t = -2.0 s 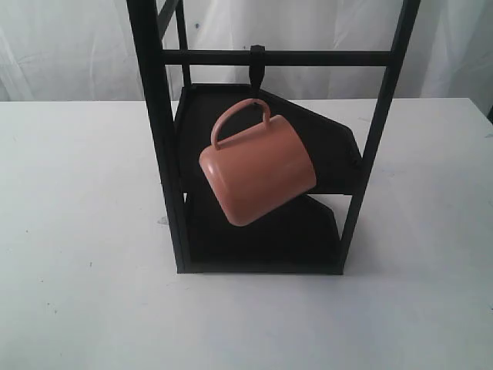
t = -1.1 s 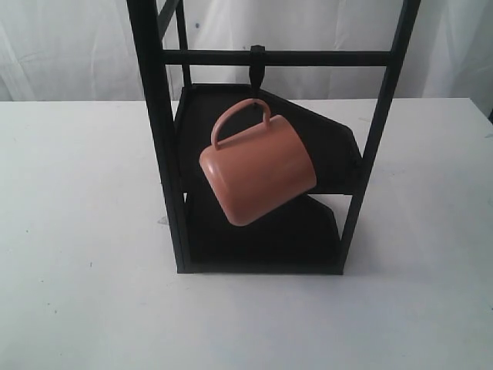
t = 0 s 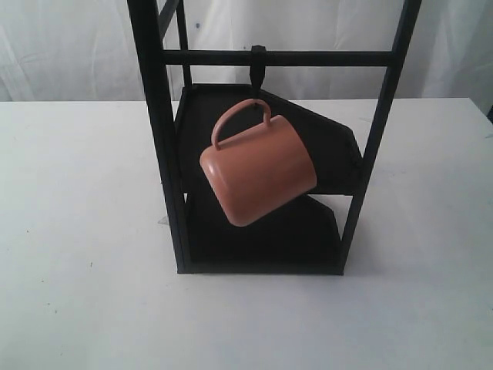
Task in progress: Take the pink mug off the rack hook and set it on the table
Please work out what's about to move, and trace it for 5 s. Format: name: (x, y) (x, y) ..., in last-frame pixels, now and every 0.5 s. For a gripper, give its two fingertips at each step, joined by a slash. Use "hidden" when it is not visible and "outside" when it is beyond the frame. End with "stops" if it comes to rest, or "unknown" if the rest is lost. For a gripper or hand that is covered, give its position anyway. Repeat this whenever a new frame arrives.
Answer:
pink mug: (257, 166) (257, 166) (257, 166) (257, 166) (253, 167) (252, 168) (251, 169) (256, 166) (261, 176) (267, 199) (273, 221)
robot's right gripper: outside (325, 224)/(325, 224) (318, 188)/(338, 165) (296, 168)/(318, 148) (280, 178)/(300, 159) (264, 192)/(282, 170) (247, 211)/(260, 192) (254, 199)/(256, 196) (257, 184)/(259, 180) (245, 209)/(246, 204) (273, 253)/(274, 249)

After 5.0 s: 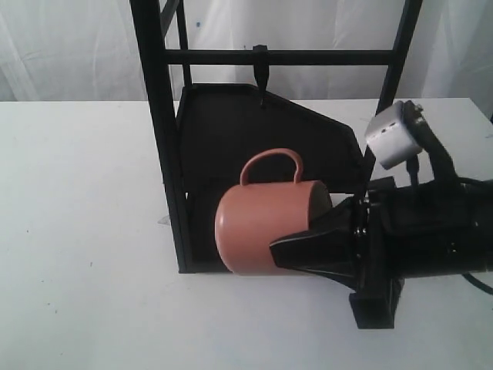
pink mug: (273, 221) (308, 158) (366, 207) (353, 266) (283, 283) (224, 303) (209, 309) (208, 313) (209, 317) (206, 318) (204, 318)
robot's right gripper: (273, 253)/(274, 249) (298, 185)/(300, 182) (383, 271)/(386, 268) (365, 350)/(368, 344) (253, 349)/(256, 344) (194, 337)/(198, 332) (172, 321)/(176, 317) (187, 344)/(190, 340) (186, 347)/(189, 343) (184, 349)/(187, 344) (176, 351)/(188, 336)

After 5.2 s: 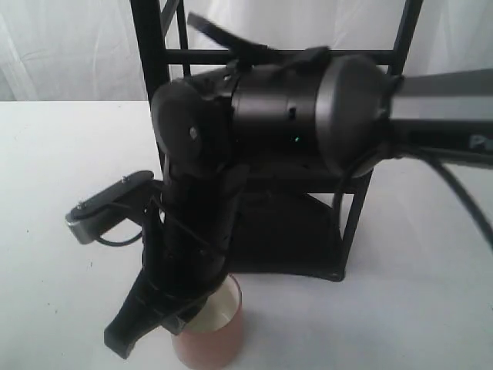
robot's right gripper: (171, 336)/(183, 321) (211, 276)/(217, 265) (316, 297)/(316, 297) (487, 278)/(487, 278) (485, 235)/(485, 235) outside outside outside outside stops

